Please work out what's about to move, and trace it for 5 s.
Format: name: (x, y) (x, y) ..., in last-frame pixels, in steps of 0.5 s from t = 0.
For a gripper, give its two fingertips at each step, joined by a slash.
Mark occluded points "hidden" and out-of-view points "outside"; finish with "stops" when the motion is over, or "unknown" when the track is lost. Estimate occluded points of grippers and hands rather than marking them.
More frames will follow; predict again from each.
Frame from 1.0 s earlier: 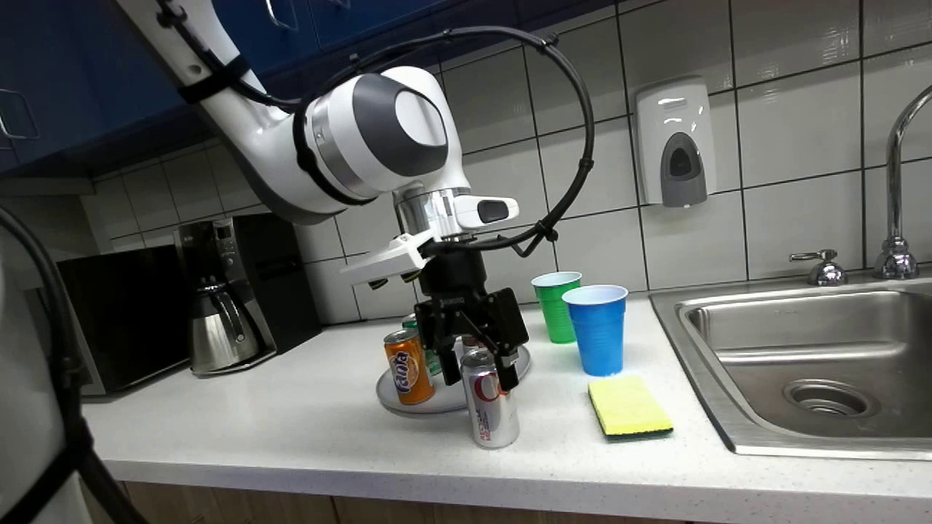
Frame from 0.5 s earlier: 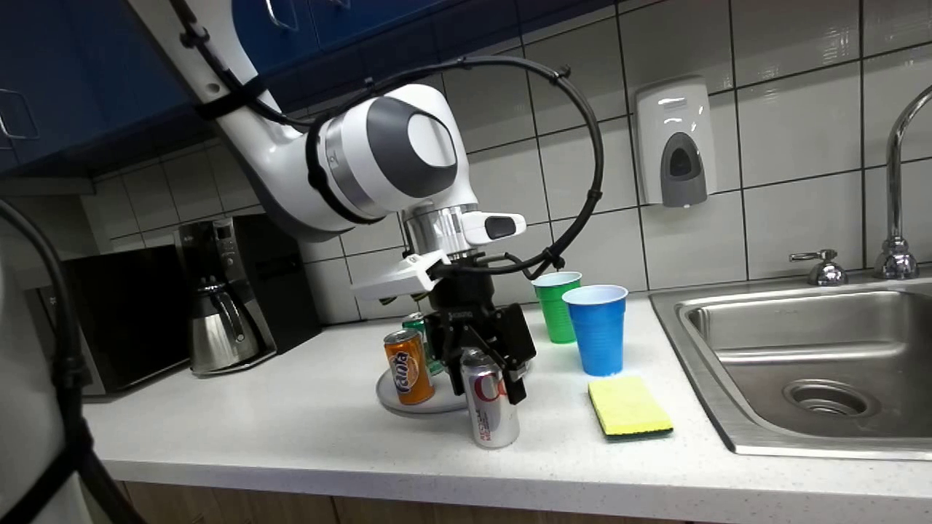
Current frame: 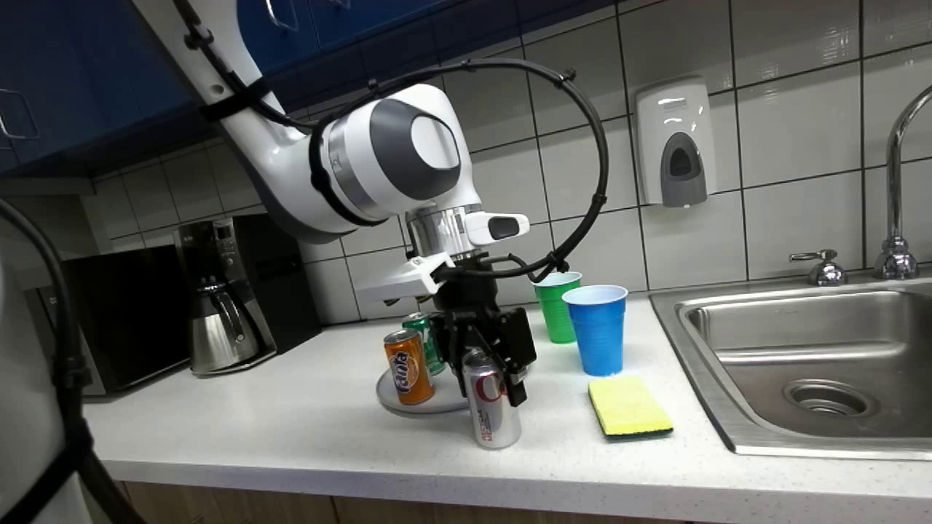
silver Diet Coke can: (491, 399) (496, 396) (495, 378) (483, 357) (472, 346) (468, 333) (465, 335) (462, 340) (463, 342) stops
gripper: (518, 401)/(470, 395) (515, 399)/(478, 394) (513, 381)/(477, 378) (500, 358)/(465, 357) (489, 346)/(454, 347) (483, 333)/(451, 334) (478, 331)/(448, 331) (475, 340)/(446, 340) (477, 342)/(447, 342) (478, 338)/(443, 338) (483, 330)/(440, 329)

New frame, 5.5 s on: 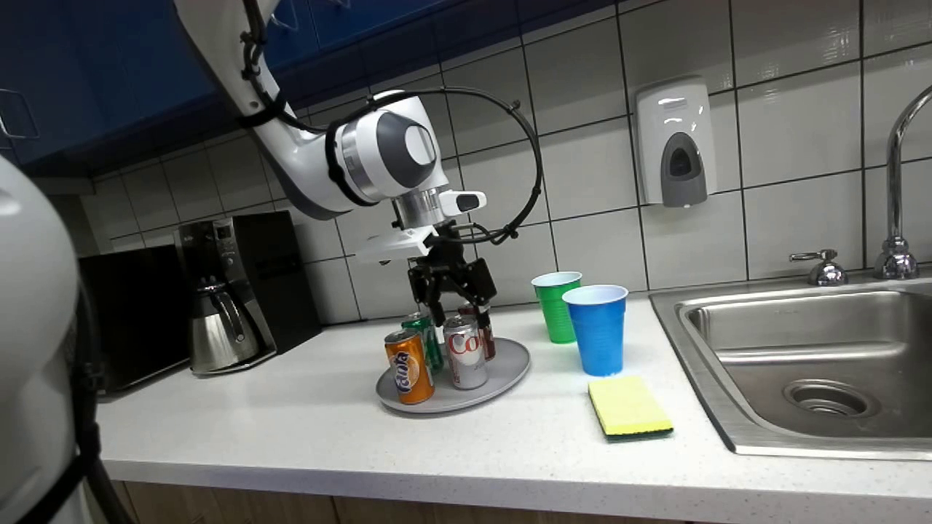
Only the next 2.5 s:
gripper: (484, 325)/(441, 325) (484, 323)/(441, 323) (484, 323)/(441, 324) (473, 309)/(431, 310) (463, 292)/(421, 294) (450, 284)/(407, 288)

